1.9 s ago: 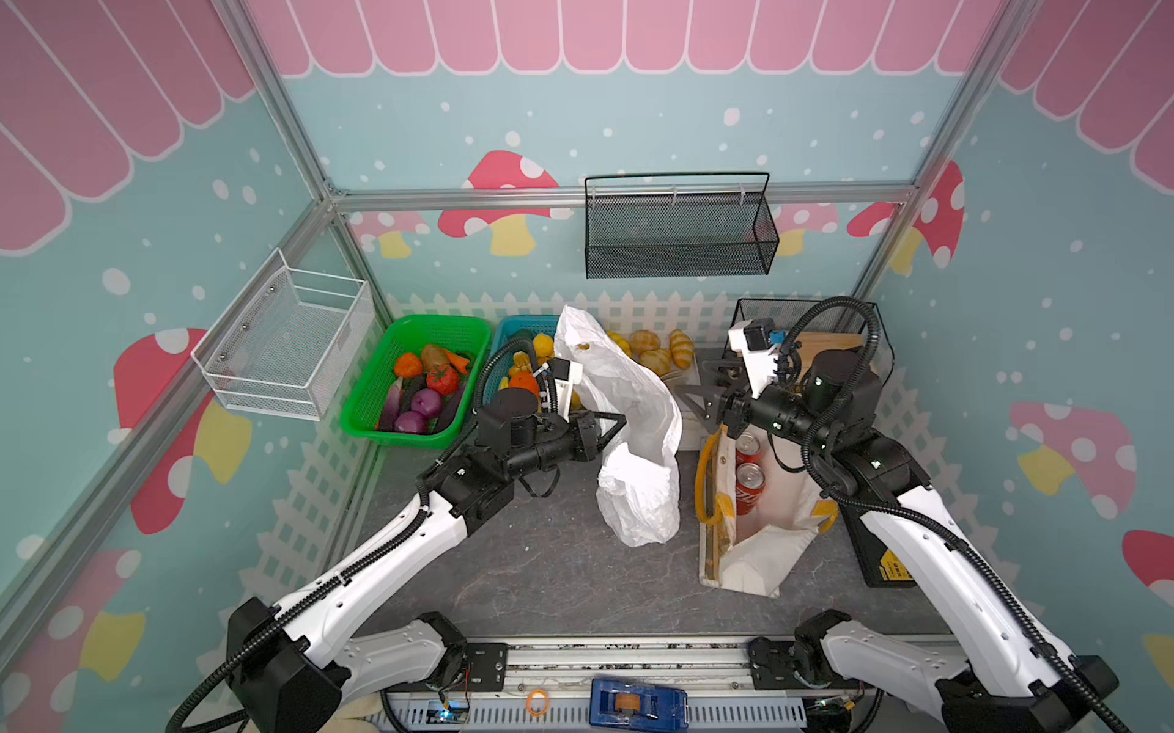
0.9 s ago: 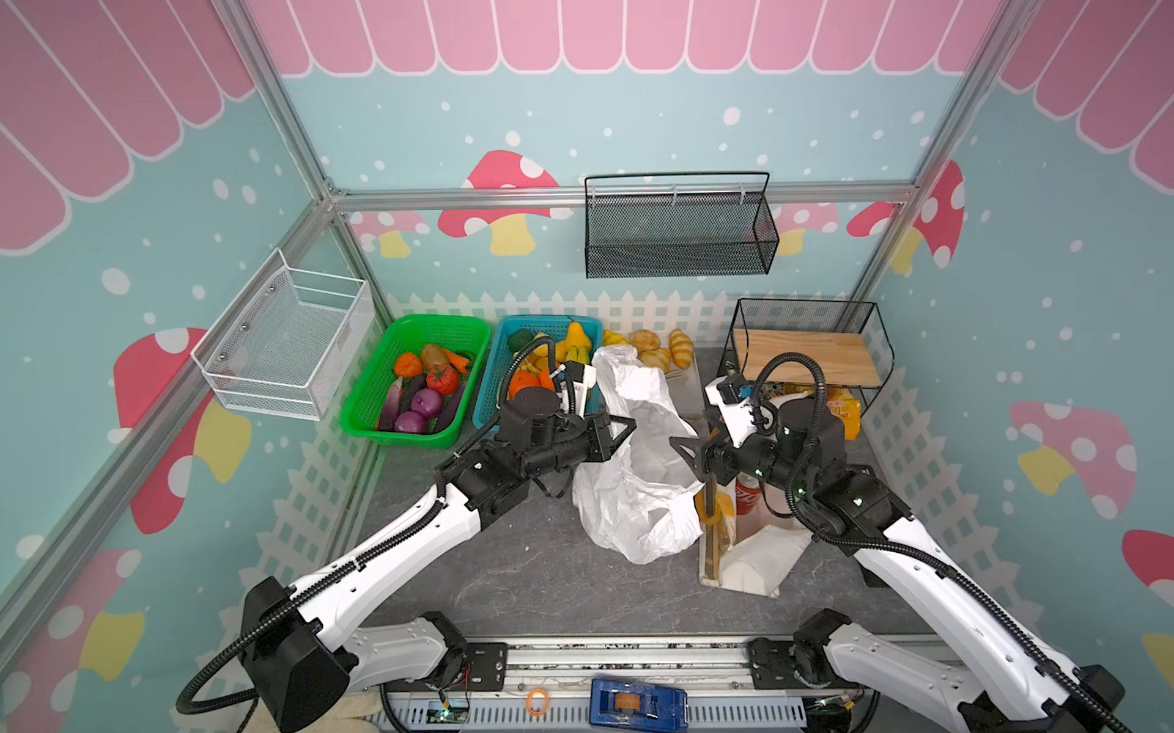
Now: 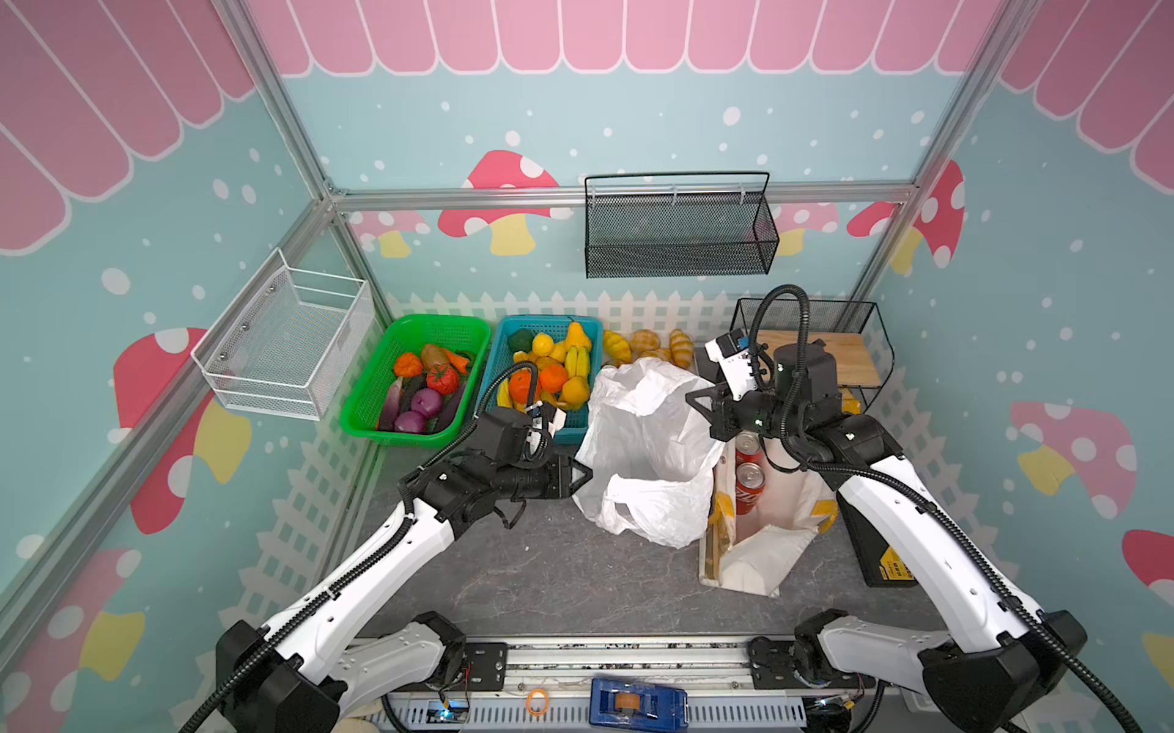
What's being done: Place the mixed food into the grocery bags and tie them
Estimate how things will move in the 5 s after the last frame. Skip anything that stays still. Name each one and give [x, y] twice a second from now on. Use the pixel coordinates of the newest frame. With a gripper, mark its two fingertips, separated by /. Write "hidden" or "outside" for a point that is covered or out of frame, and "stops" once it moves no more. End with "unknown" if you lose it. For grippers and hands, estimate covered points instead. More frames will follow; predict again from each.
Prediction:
white plastic bag: [648, 453] [655, 473] [664, 480] [668, 476] [667, 466] [660, 472] [656, 464] [652, 455] stops
robot's left gripper: [581, 474]/[591, 474] [577, 422]/[617, 444] [623, 394]/[655, 420] [639, 387]/[639, 387] [606, 371]/[606, 371] [588, 387]/[605, 383] [482, 388]/[508, 375] [427, 387]/[465, 375] [412, 394]/[449, 388] [410, 403]/[446, 398] [416, 403]/[449, 398]
robot's right gripper: [687, 398]/[688, 398] [675, 406]/[675, 406] [674, 413]/[675, 413] [680, 425]/[696, 417] [673, 431]/[673, 430] [668, 428]/[668, 428] [668, 414]/[669, 414] stops

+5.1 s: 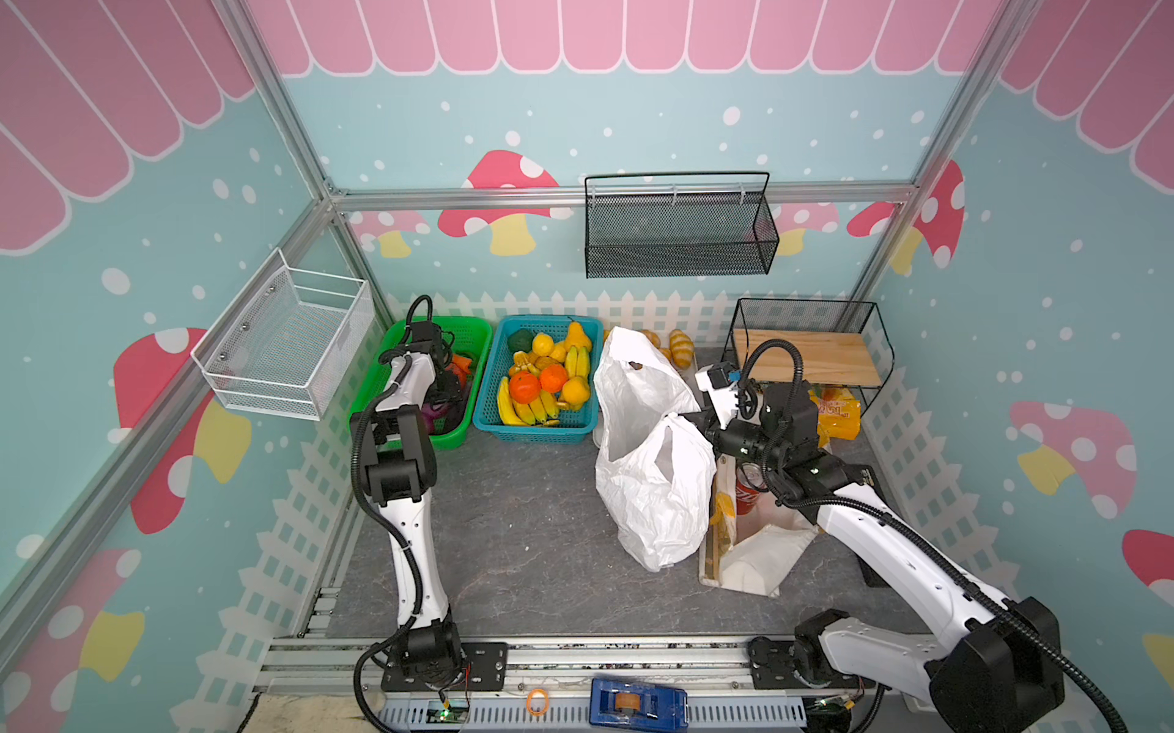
large purple onion: [429, 407] [429, 407] hidden [519, 392] [622, 408] hidden hidden hidden hidden hidden hidden
robot's left gripper: [416, 404]/[450, 398] [418, 409]/[448, 403] [410, 389]/[439, 379] [500, 392]/[533, 387] [634, 405]/[664, 414] [608, 436]/[640, 447] [590, 450]/[625, 465] [590, 437]/[629, 452] [495, 411]/[530, 403] [429, 394]/[463, 376] [431, 383]/[465, 369]

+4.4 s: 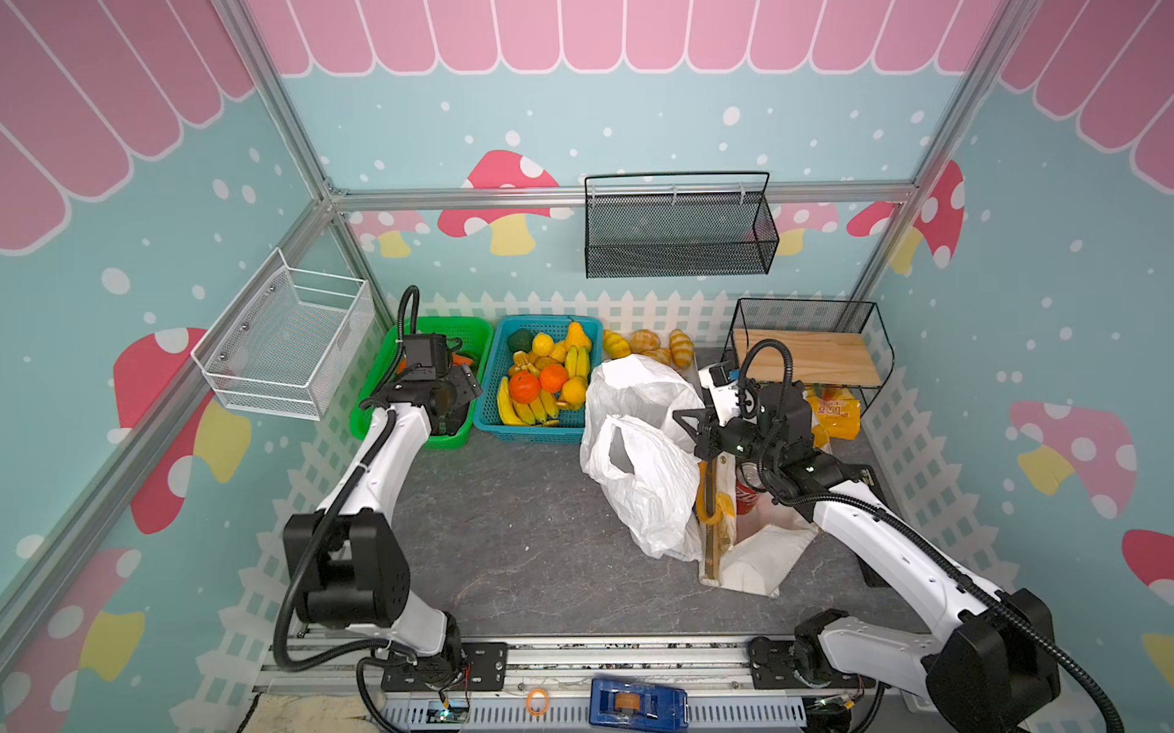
red tomato: hidden [449, 383] [449, 383] hidden [567, 418] [600, 442] [628, 466] [624, 472] hidden hidden hidden
robot's left gripper: [433, 399]/[469, 381] [432, 381]/[466, 367] [433, 386]/[465, 373] [432, 385]/[460, 373] [477, 398]/[508, 385] [624, 438]/[651, 445] [603, 461]/[636, 474] [592, 461]/[628, 476] [575, 429]/[609, 438] [466, 407]/[501, 390] [416, 410]/[450, 391]

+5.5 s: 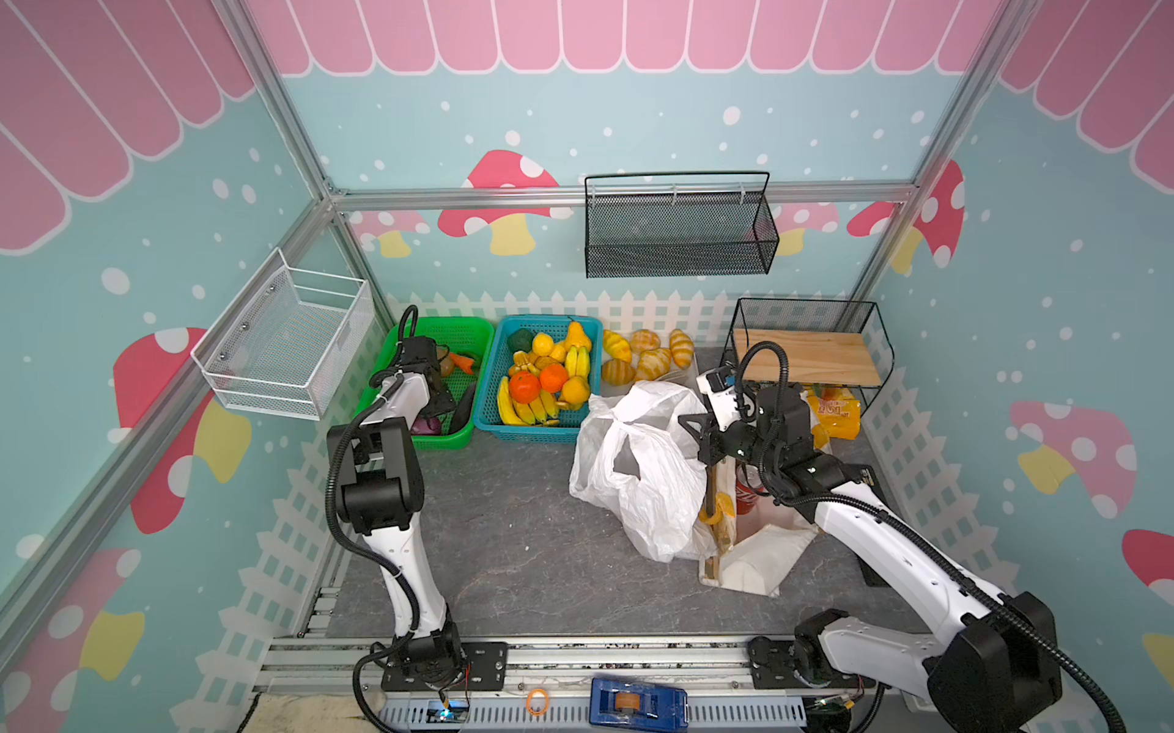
small purple onion: [422, 425] [422, 425] [428, 418] [481, 431] [547, 451] [602, 471] [616, 465] [620, 462] hidden hidden hidden
robot's left gripper: [402, 418]/[437, 406] [411, 426]/[444, 414] [417, 418]/[443, 408] [425, 390]/[454, 377] [536, 438]/[567, 436] [605, 443]/[632, 446] [613, 434]/[639, 434] [621, 423]/[646, 421] [623, 445]/[651, 449] [612, 450]/[646, 456] [606, 438]/[640, 444]

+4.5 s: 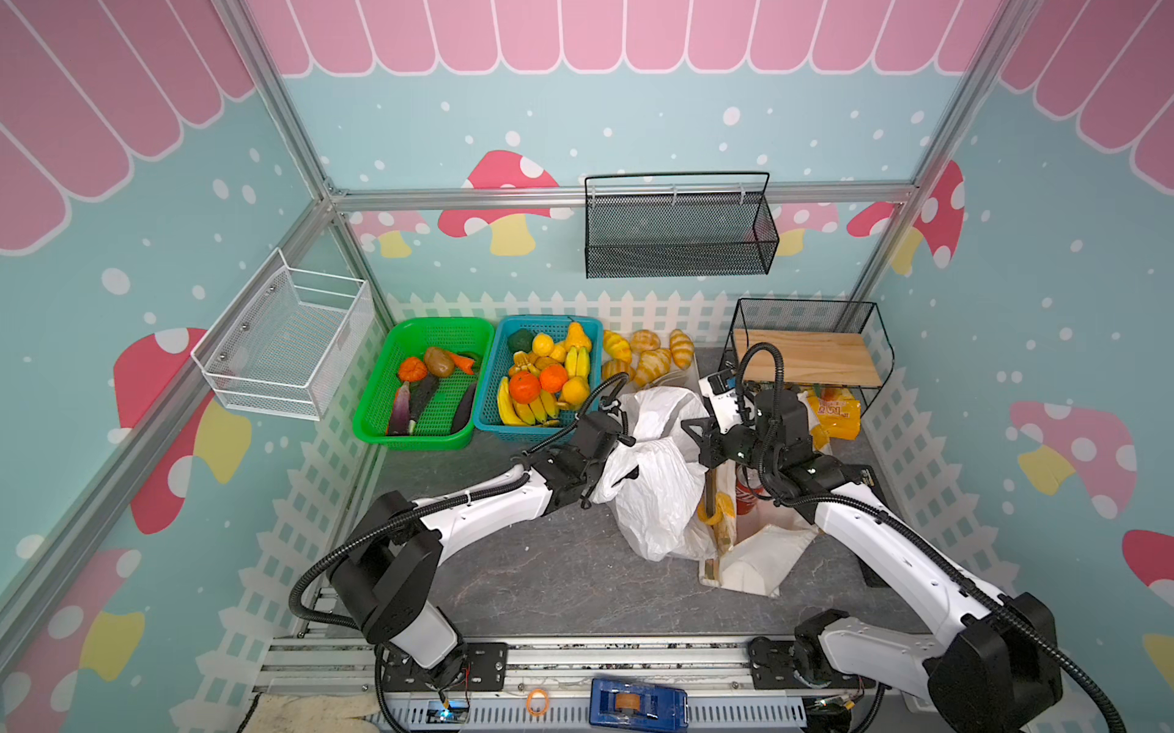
robot's left gripper: [612, 450]/[646, 456] [606, 437]/[640, 444] [576, 417]/[608, 422] [508, 406]/[541, 400] [458, 405]/[492, 387] [431, 375]/[464, 363] [438, 376]/[463, 366] [430, 365]/[453, 357] [429, 371]/[452, 360] stops

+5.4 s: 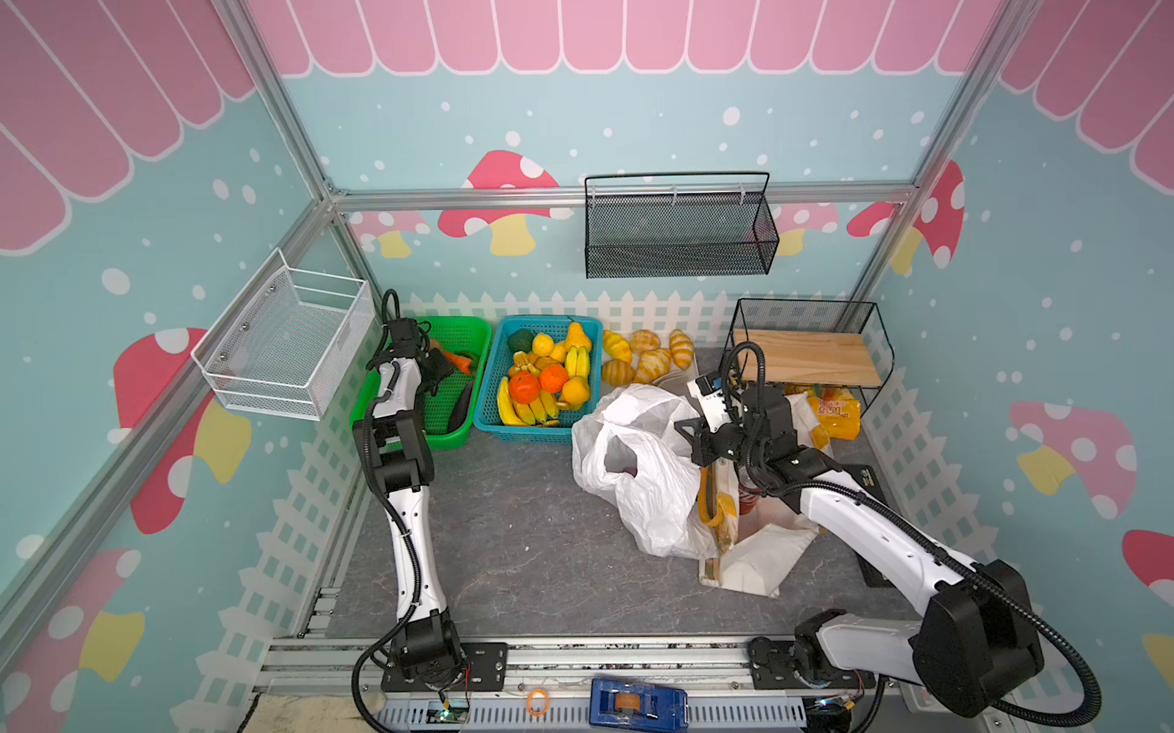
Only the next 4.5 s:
orange carrot: [455, 361] [455, 361] [455, 361] hidden hidden hidden hidden [561, 433] [574, 456] hidden
robot's left gripper: [435, 378]/[448, 368] [449, 382]/[468, 371] [448, 365]/[470, 349] [455, 374]/[473, 362] [456, 376]/[466, 370] [451, 379]/[463, 372] [503, 413]/[516, 408] [557, 466]/[570, 476] [550, 475]/[557, 491] [601, 434]/[605, 451]

